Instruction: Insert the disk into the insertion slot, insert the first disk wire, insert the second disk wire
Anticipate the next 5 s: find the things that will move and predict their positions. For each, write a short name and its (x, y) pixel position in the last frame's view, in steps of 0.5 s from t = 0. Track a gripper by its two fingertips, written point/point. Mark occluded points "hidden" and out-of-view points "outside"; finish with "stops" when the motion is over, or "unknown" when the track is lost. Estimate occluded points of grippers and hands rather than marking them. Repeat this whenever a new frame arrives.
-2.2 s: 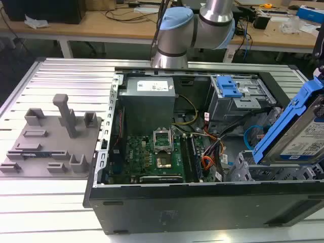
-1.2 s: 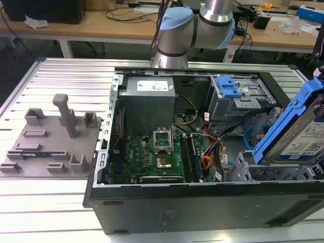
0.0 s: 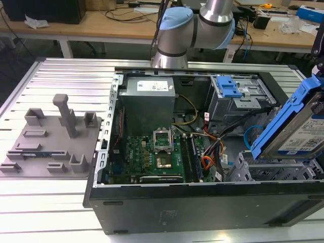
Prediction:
hard disk in blue caddy: (310, 122) (311, 119) (311, 118) (311, 118) (309, 117) (305, 116) (303, 117) (302, 119) (301, 120) (301, 121) (300, 123)
gripper: (311, 96)/(323, 111) (309, 93)/(320, 108) (311, 94)/(323, 109) (311, 94)/(322, 109) (310, 93)/(321, 108) (306, 90)/(316, 105) (303, 92)/(313, 107) (302, 94)/(312, 109) (302, 96)/(312, 110) (301, 97)/(311, 111) (299, 100)/(309, 114)

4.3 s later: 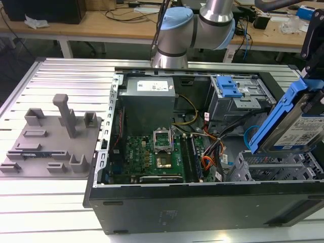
hard disk in blue caddy: (301, 120) (300, 122) (299, 124) (298, 126) (296, 129) (294, 132) (292, 135) (289, 138) (286, 141) (283, 145) (262, 172)
gripper: (301, 97)/(312, 111) (300, 99)/(310, 113) (299, 101)/(308, 115) (297, 103)/(307, 117) (294, 106)/(304, 121) (292, 110)/(301, 124) (288, 114)/(297, 128) (285, 118)/(294, 132) (281, 123)/(289, 137) (278, 127)/(286, 142) (276, 121)/(291, 148)

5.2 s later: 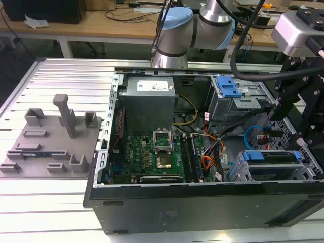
gripper: (276, 121)/(291, 148) (276, 121)/(291, 148) (276, 121)/(291, 148) (276, 121)/(291, 148) (274, 119)/(290, 144) (275, 121)/(293, 143) (279, 125)/(299, 145) (280, 127)/(299, 148) (275, 116)/(293, 132) (285, 112)/(303, 126) (285, 116)/(303, 130)

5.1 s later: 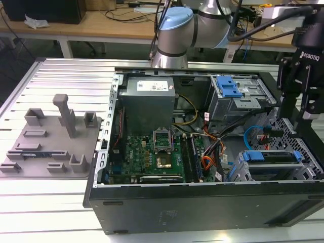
gripper: (285, 117)/(302, 131) (286, 123)/(297, 132) (285, 121)/(295, 129) (279, 118)/(288, 126) (275, 122)/(283, 129) (275, 122)/(283, 130) (276, 123)/(284, 131) (274, 124)/(281, 131) (274, 125)/(282, 133) (273, 127)/(281, 134) (272, 128)/(281, 135)

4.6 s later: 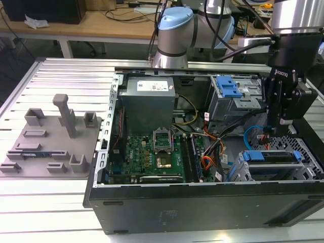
gripper: (273, 127)/(281, 135) (272, 128)/(280, 134) (274, 129)/(278, 133) (275, 130)/(277, 132) (275, 130)/(277, 132) (274, 131)/(276, 132) (275, 131)/(276, 132) (275, 131)/(277, 132) (277, 131)/(279, 132) (275, 128)/(277, 130) (276, 126)/(278, 128)

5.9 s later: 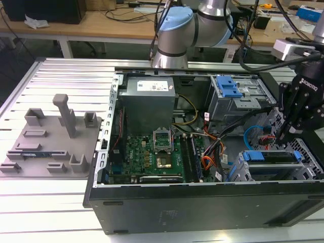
gripper: (285, 138)/(287, 141) (283, 138)/(285, 140) (283, 138)/(285, 140) (285, 140)/(287, 142) (287, 143)/(289, 145) stops

